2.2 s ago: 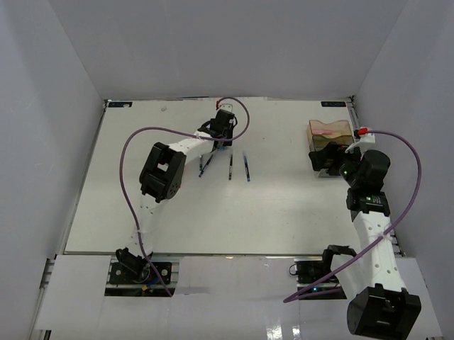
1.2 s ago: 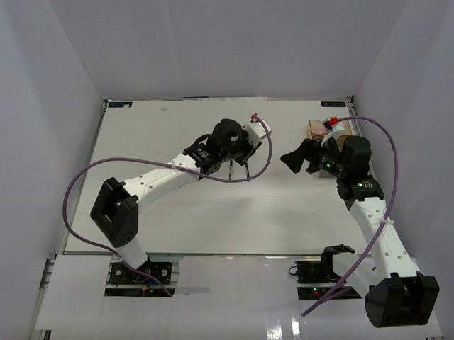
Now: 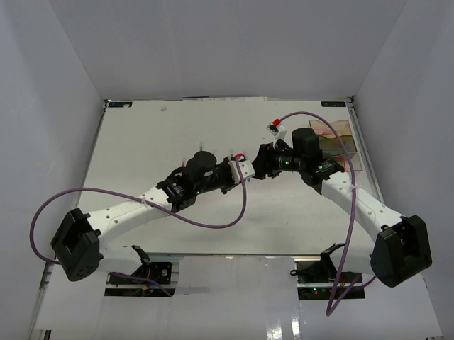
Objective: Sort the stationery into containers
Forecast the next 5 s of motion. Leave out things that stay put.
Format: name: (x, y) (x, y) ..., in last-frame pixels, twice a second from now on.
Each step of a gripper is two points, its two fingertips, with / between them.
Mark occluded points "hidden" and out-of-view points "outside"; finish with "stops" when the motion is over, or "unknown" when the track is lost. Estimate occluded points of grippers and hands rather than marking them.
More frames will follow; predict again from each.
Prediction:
light blue highlighter: (250, 176) (250, 176) (264, 166) (292, 146) (319, 126) (321, 130) stops
blue pen: (246, 166) (246, 166) (246, 166) (246, 166) (246, 166) (246, 166) (246, 166) (246, 166) (246, 166) (246, 164) (277, 152)
robot's left gripper: (244, 170)/(246, 177) (243, 170)/(246, 177) (236, 159)/(248, 182) (209, 147)/(229, 160) (176, 145)/(198, 147) (174, 144)/(196, 145) (172, 143)/(194, 143) (156, 152)/(180, 150) stops
robot's right gripper: (242, 172)/(250, 170) (243, 172)/(245, 171) (259, 161)/(260, 161) (318, 116)/(321, 117) (326, 122)/(328, 123) (323, 121)/(334, 127) (310, 115)/(331, 118) (244, 172)/(263, 166) (237, 171)/(249, 168) (243, 164)/(245, 164) (277, 148)/(278, 148)

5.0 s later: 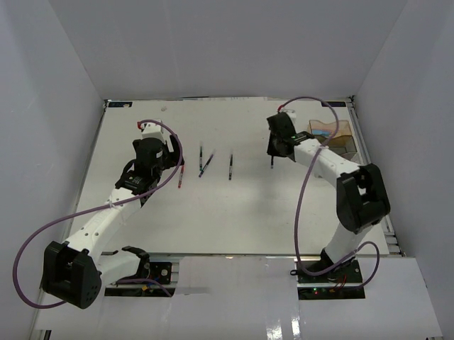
blue pen: (272, 153) (322, 139) (331, 145) (332, 150) (332, 152) (332, 152) (332, 152) (332, 152) (332, 152) hidden (332, 152)
black pen: (231, 165) (231, 165) (231, 165) (231, 165) (231, 165) (231, 165) (231, 165) (231, 165) (251, 151) (312, 138) (329, 145)
robot's right gripper: (273, 151)/(274, 151) (324, 138)/(325, 139) (337, 144)/(337, 144) (335, 142)/(337, 146) (327, 128)/(335, 140) (246, 146)/(261, 146) (226, 164)/(237, 162) (227, 162)/(233, 161) (242, 154)/(243, 154) (326, 135)/(327, 136) (335, 141)/(335, 142)

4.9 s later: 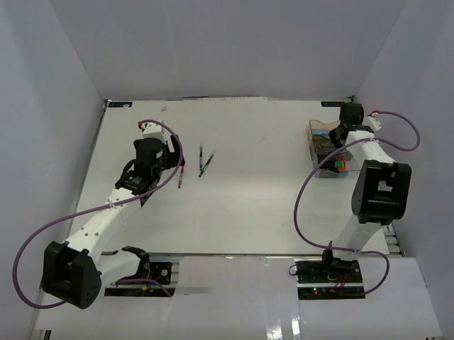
red pen: (182, 174) (182, 174) (182, 174) (182, 174) (182, 174) (181, 173) (189, 172) (207, 172) (215, 175) (215, 176) (241, 161)
robot's left gripper: (157, 153)/(180, 150) (157, 153)/(180, 150) (157, 153)/(180, 151) (161, 164)/(183, 162) (167, 176)/(185, 175) (174, 178)/(184, 178) (182, 178)/(184, 178) (207, 178)/(208, 179) (211, 180)/(212, 181) (211, 179)/(212, 181) (204, 172)/(217, 188)
robot's right gripper: (335, 140)/(336, 141) (335, 144)/(335, 146) (333, 136)/(338, 148) (295, 135)/(316, 143) (286, 162)/(306, 162) (286, 167)/(306, 166) (281, 170)/(300, 168) (243, 168)/(259, 164) (220, 162)/(231, 159) (221, 163)/(223, 162) (232, 158)/(233, 158)

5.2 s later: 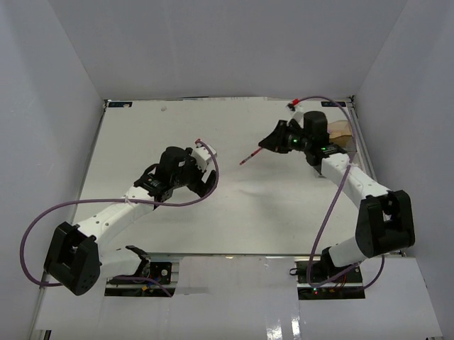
red pen: (253, 154) (331, 136) (330, 140) (331, 145) (331, 149) hidden hidden (331, 149) stops
purple-blue pen: hidden (207, 164) (207, 164) (207, 164) (207, 164) (207, 164) (207, 164) (207, 164) (211, 166) (218, 170) (226, 175)
robot's left gripper: (200, 170)/(216, 186) (182, 164)/(202, 172) (181, 165)/(202, 173) (180, 166)/(201, 174) (177, 167)/(199, 171) (181, 173)/(201, 174) (192, 178)/(209, 180) (200, 174)/(208, 175) (208, 176)/(210, 177) (220, 185)/(222, 185) (224, 186)/(225, 187)
robot's right gripper: (260, 144)/(261, 144) (337, 129)/(339, 130) (340, 128)/(342, 130) (336, 134)/(342, 140) (339, 126)/(358, 138) (303, 149)/(324, 153) (293, 165)/(313, 167) (292, 168)/(311, 169) (290, 169)/(309, 170) (266, 177)/(283, 177) (240, 168)/(256, 167)

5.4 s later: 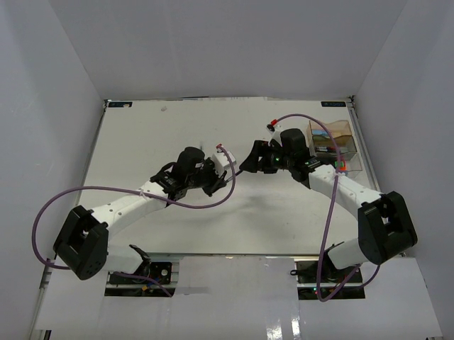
purple-blue pen: (231, 178) (231, 177) (264, 157) (321, 140) (333, 139) (330, 146) stops
green pen: (201, 157) (201, 157) (201, 157) hidden hidden hidden (201, 157) hidden (201, 157) (221, 166) (232, 176)
robot's left gripper: (225, 182)/(226, 184) (225, 183)/(226, 185) (216, 172)/(230, 189) (183, 161)/(204, 166) (183, 163)/(204, 166) (183, 163)/(204, 166) (186, 168)/(207, 169) (193, 163)/(207, 163) (199, 164)/(201, 164) (214, 175)/(216, 176) (228, 180)/(229, 181)
robot's right gripper: (240, 167)/(252, 167) (239, 163)/(241, 163) (261, 152)/(262, 152) (338, 130)/(339, 131) (339, 132)/(341, 134) (338, 129)/(352, 141) (324, 129)/(346, 137) (309, 161)/(330, 165) (304, 168)/(325, 170) (277, 178)/(294, 176) (243, 172)/(258, 170)

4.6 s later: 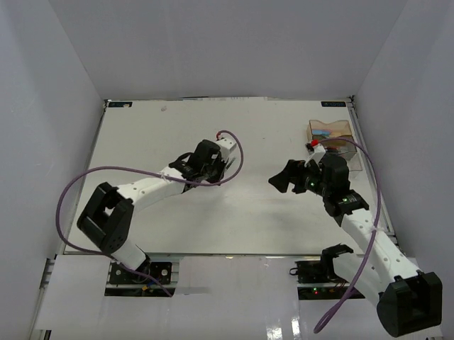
green pen: (226, 169) (233, 178) (232, 176) (232, 176) (255, 160) (308, 143) (333, 140) (331, 147) stops
robot's left gripper: (221, 175)/(222, 175) (228, 182)/(229, 184) (230, 179)/(231, 180) (231, 178)/(232, 179) (219, 167)/(235, 183) (184, 156)/(205, 161) (184, 157)/(205, 161) (184, 157)/(205, 162) (180, 151)/(202, 155) (161, 144)/(186, 146) (144, 169)/(168, 169)
robot's right gripper: (269, 179)/(285, 178) (240, 169)/(255, 167) (237, 166)/(245, 166) (238, 163)/(240, 162) (260, 151)/(261, 151) (343, 133)/(344, 134) (340, 134)/(341, 135) (337, 135)/(349, 146) (349, 121)/(372, 131) (349, 145)/(377, 152) (331, 176)/(358, 180)

